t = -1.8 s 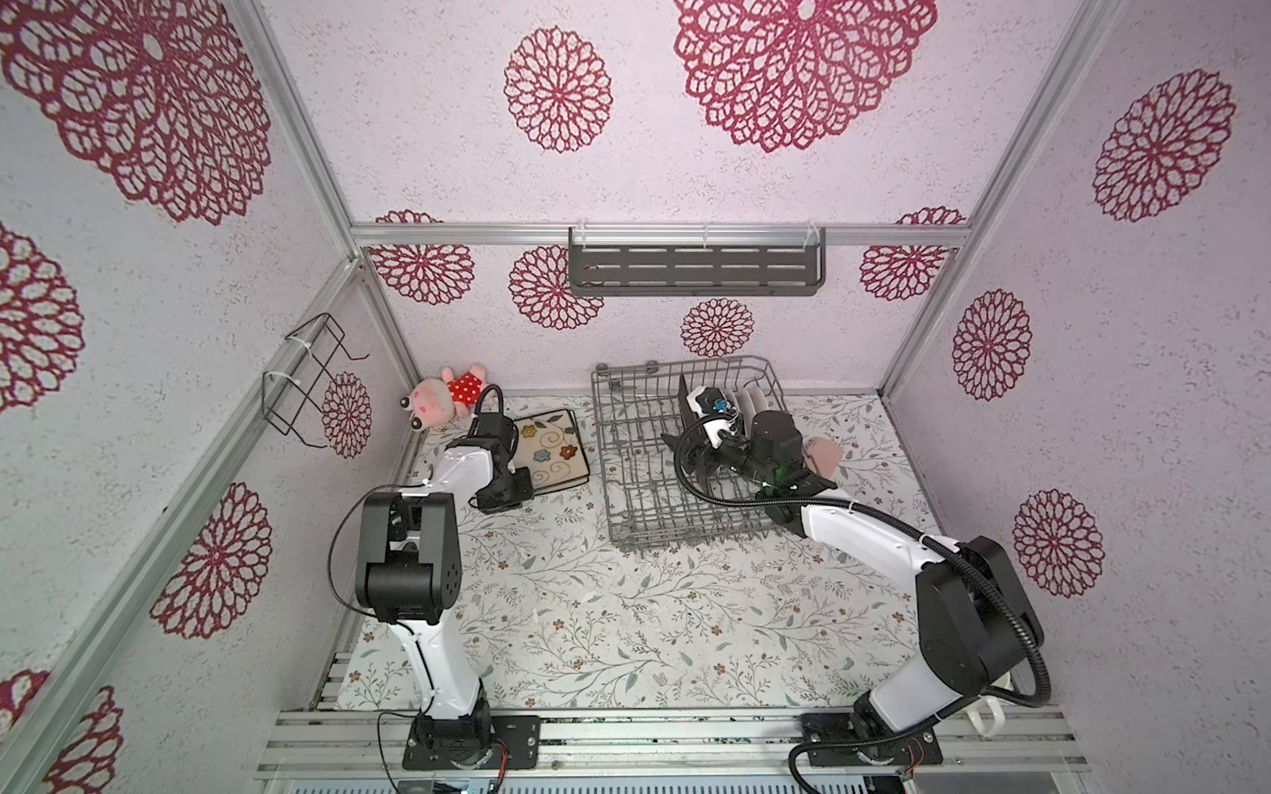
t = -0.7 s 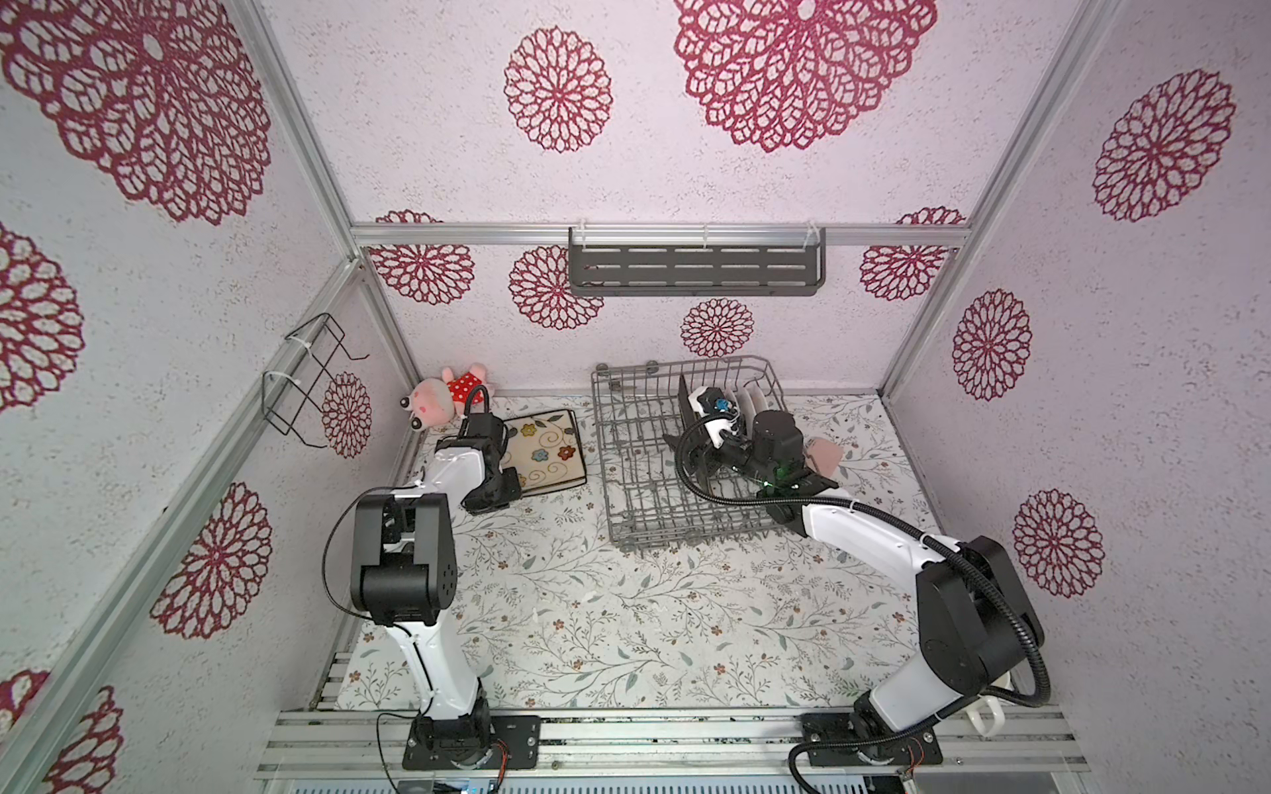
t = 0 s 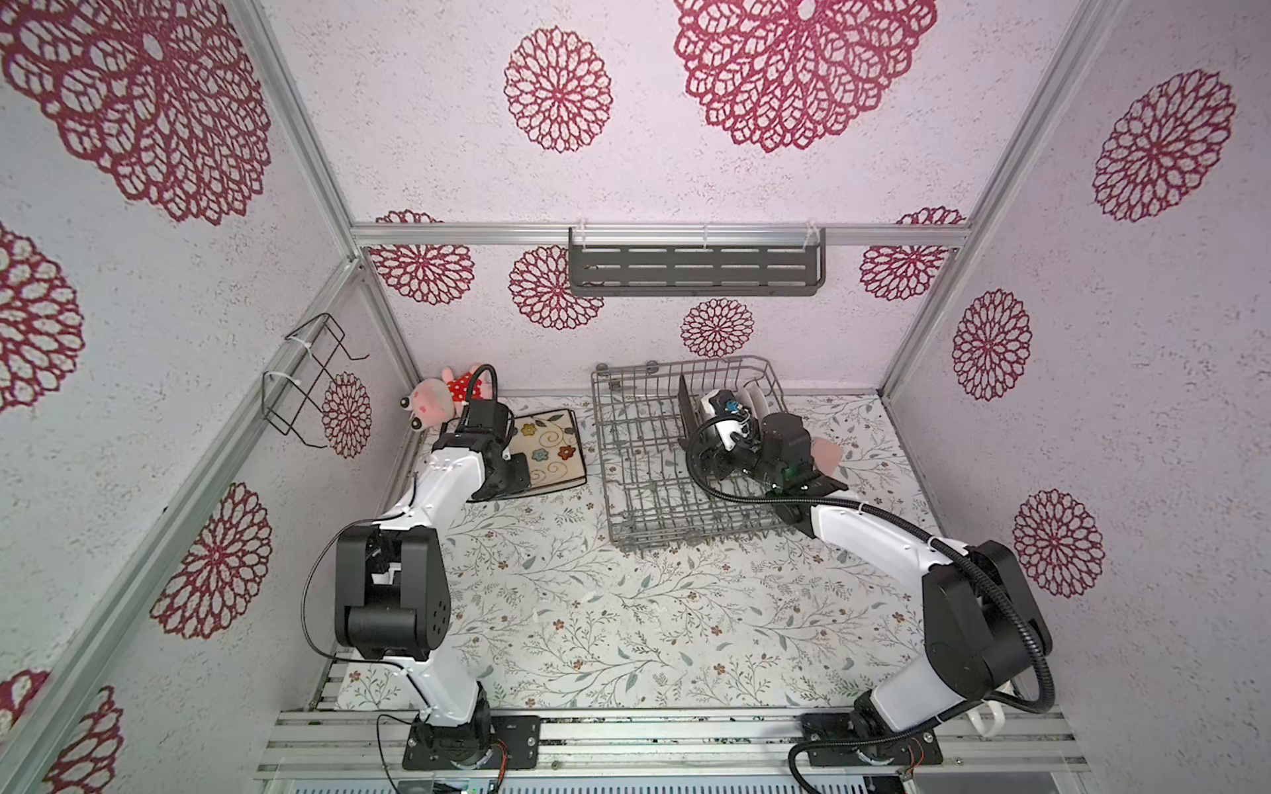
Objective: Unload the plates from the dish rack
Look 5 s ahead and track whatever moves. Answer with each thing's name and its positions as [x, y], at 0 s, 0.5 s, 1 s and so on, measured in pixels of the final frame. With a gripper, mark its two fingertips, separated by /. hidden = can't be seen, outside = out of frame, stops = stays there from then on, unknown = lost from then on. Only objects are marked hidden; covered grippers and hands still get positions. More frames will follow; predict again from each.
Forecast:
robot's left gripper: [502, 488]/[518, 484] [507, 468]/[537, 460] [518, 457]/[549, 449] [534, 441]/[564, 436] [535, 450]/[565, 445] [535, 450]/[565, 446] [534, 456]/[564, 452] stops
robot's right gripper: [681, 440]/[714, 413] [689, 458]/[723, 431] [686, 463]/[715, 438] [684, 458]/[711, 437] [682, 457]/[706, 439] [683, 454]/[701, 440] [687, 448]/[695, 442] [690, 442]/[696, 439] stops

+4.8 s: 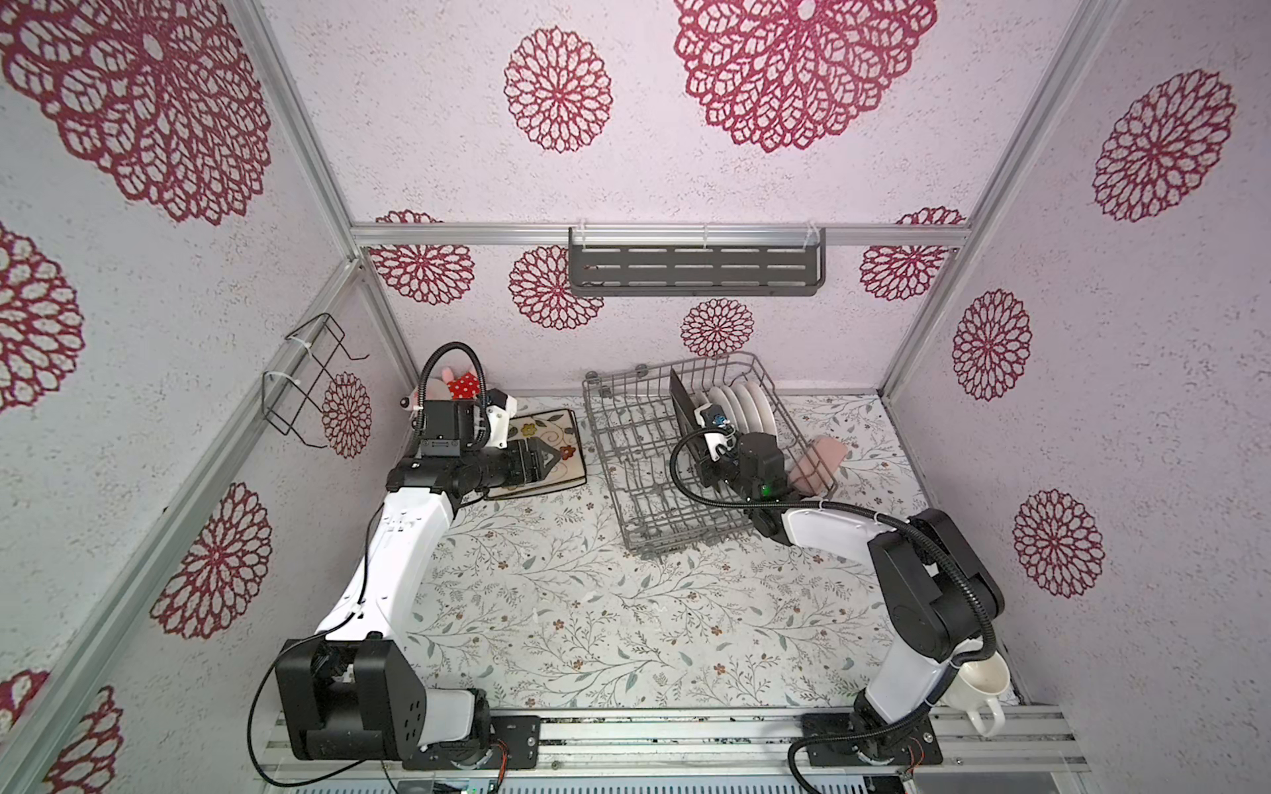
dark square plate: [685, 411] [658, 405] [630, 404] [599, 414] [571, 413] [567, 414] [563, 415] [560, 417] [564, 421] [568, 426] [572, 433]
robot's left gripper: [526, 460]/[557, 455] [526, 459]/[555, 453] [526, 442]/[552, 432] [522, 427]/[547, 417] [515, 448]/[542, 435] [511, 448]/[530, 438] [511, 454]/[536, 442] [512, 451]/[535, 439] [522, 445]/[537, 436] stops
robot's right gripper: [689, 437]/[695, 433] [676, 434]/[682, 430] [641, 437]/[646, 432] [595, 448]/[597, 442] [551, 450]/[552, 444] [546, 447]/[547, 442] [554, 456]/[555, 451] [552, 455]/[554, 449] [545, 459]/[547, 453] [548, 465]/[549, 459] [548, 473]/[555, 453]

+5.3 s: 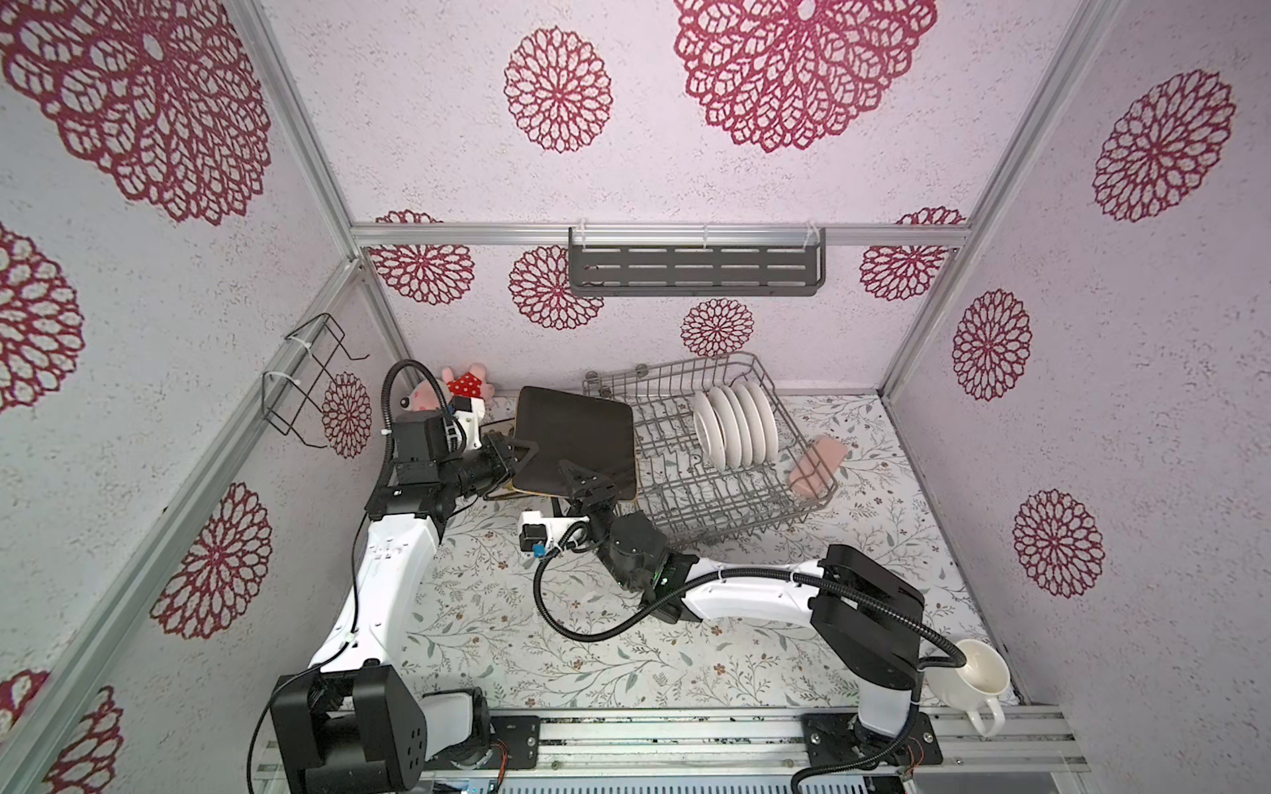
dark square plate: [574, 441] [556, 443] [542, 437] [536, 432] [533, 434] [531, 437] [530, 437] [531, 441] stops
robot's left gripper: [529, 448]/[533, 445] [515, 448]/[519, 444] [501, 442]/[504, 438] [496, 435]/[500, 431] [495, 433]/[499, 429] [496, 437]/[499, 433] [495, 439]/[499, 433] [492, 451]/[501, 440] [492, 463]/[502, 450] [485, 465]/[497, 452] [490, 436]/[507, 427]
robot's right gripper: [555, 483]/[564, 460] [572, 492]/[589, 455] [633, 465]/[664, 424] [684, 442]/[724, 407] stops

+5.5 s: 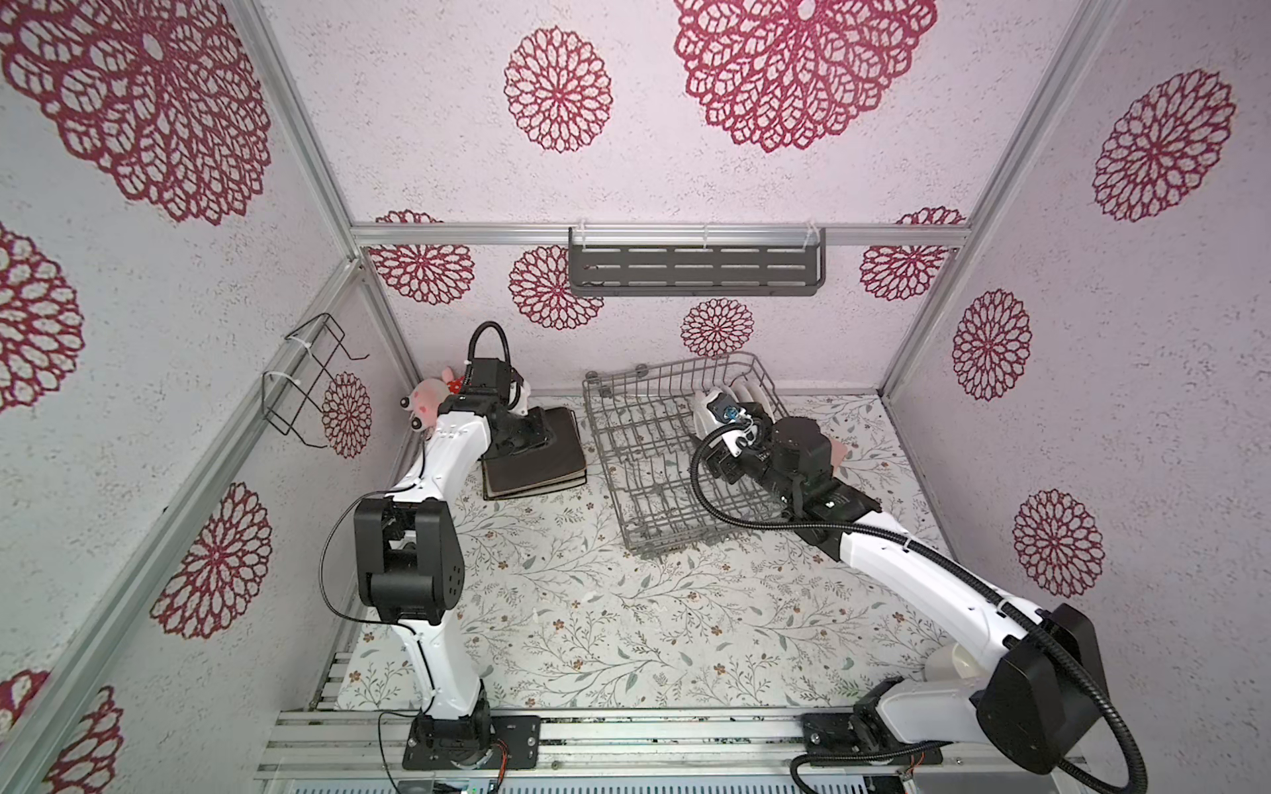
robot's left gripper: [541, 441]/[555, 436] [549, 483]/[551, 482] [535, 488]/[537, 488] [524, 498]/[526, 497] [513, 501]/[515, 501] [505, 502]/[507, 501] [499, 502]/[501, 501] [492, 499]/[494, 498] [491, 499]/[493, 498] [488, 496]/[490, 495] [489, 496]/[504, 489]
robot's right gripper: [692, 435]/[726, 405] [700, 447]/[733, 418] [702, 445]/[735, 417] [702, 444]/[736, 416] [701, 443]/[735, 415] [701, 448]/[735, 419] [701, 448]/[735, 419] [700, 448]/[735, 420] [700, 450]/[735, 422] [700, 451]/[734, 423] [708, 446]/[749, 416]

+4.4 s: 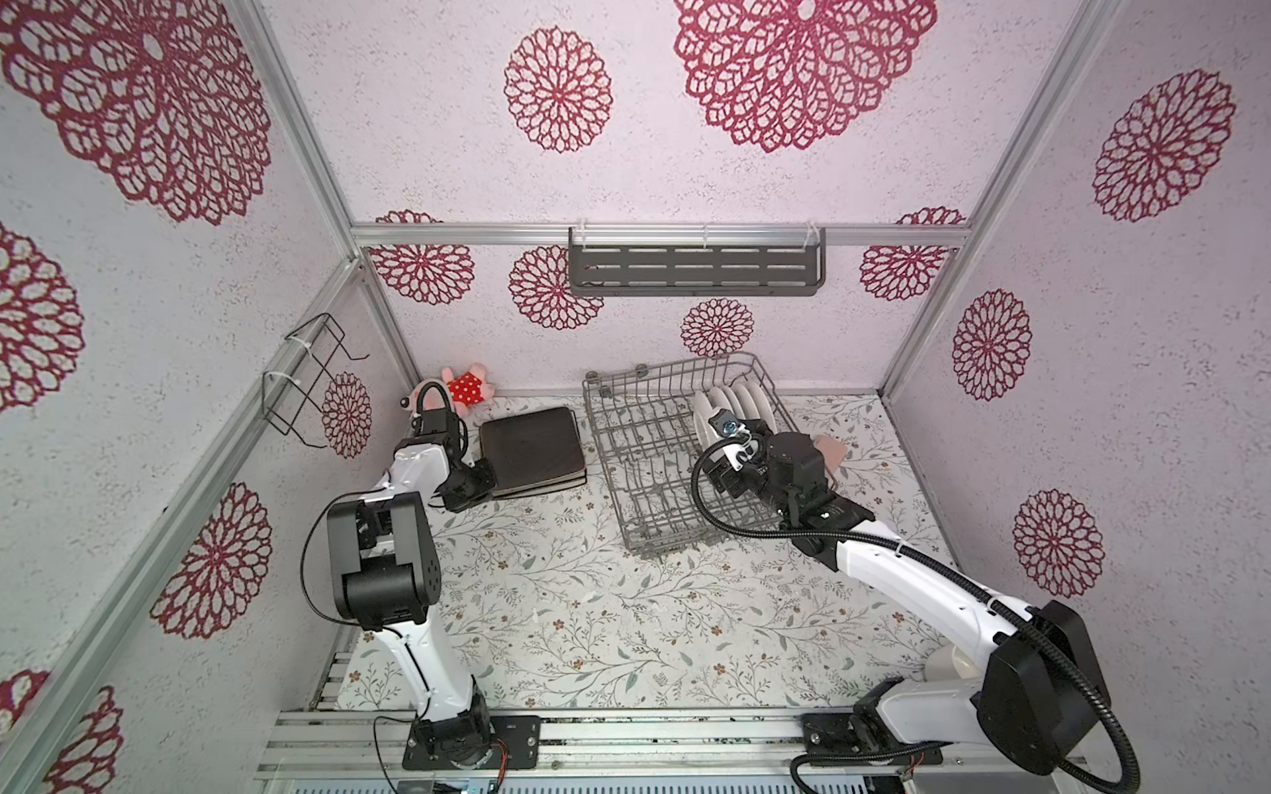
white round plate with green rim: [709, 429] [709, 429] [709, 429] [709, 429] [709, 429] [709, 429] [709, 429] [708, 426] [707, 422] [706, 414] [690, 387]
robot's left gripper: [488, 496]/[490, 495] [488, 499]/[499, 493] [499, 469]/[528, 460] [510, 471]/[548, 466] [529, 482]/[568, 486] [539, 484]/[577, 490] [539, 486]/[578, 493] stops
robot's right gripper: [700, 451]/[734, 423] [705, 449]/[745, 419] [712, 436]/[754, 412] [703, 438]/[741, 418] [695, 432]/[730, 414] [698, 435]/[725, 419] [701, 432]/[717, 422] [705, 426]/[711, 423] [704, 427]/[708, 425] [704, 427]/[707, 426] [693, 393]/[696, 392]

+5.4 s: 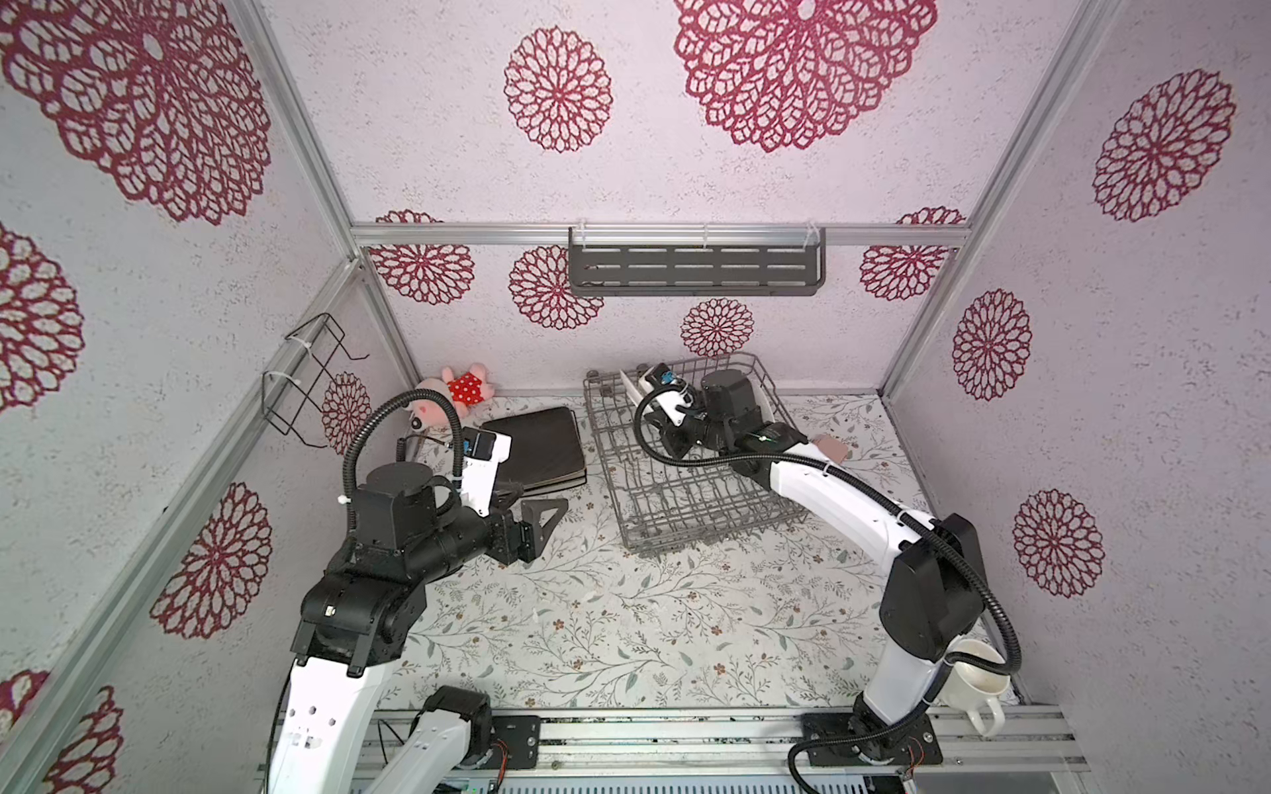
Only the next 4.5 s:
white round plate with green rim: [645, 399] [607, 442] [581, 484] [576, 506] [568, 528] [566, 549] [561, 563] [558, 570] [563, 579] [562, 582]
robot's left gripper: [522, 489]/[564, 505] [478, 500]/[535, 522] [465, 538]/[524, 557] [455, 595]/[515, 626] [419, 581]/[490, 615] [407, 579]/[478, 618] [409, 593]/[473, 636] [412, 586]/[473, 632] [395, 579]/[458, 623] [386, 580]/[449, 624]
robot's right gripper: [647, 416]/[649, 414] [605, 466]/[606, 462] [586, 522]/[586, 519] [578, 544]/[577, 541] [574, 565]/[574, 562] [574, 588]/[573, 585] [569, 597]/[569, 594] [568, 606]/[568, 604] [574, 615]/[573, 612] [574, 624]/[572, 617]

